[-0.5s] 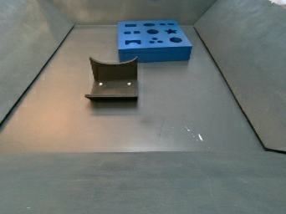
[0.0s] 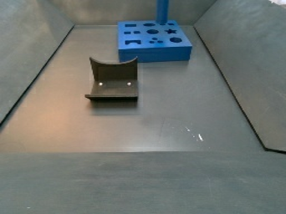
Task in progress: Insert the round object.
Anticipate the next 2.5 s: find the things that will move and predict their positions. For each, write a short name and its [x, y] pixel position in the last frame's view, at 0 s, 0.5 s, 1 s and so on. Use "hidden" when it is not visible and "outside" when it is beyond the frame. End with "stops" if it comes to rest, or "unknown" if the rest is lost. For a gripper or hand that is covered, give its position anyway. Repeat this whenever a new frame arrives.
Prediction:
blue cylinder peg: [162, 12] [155, 14] [154, 17] stops

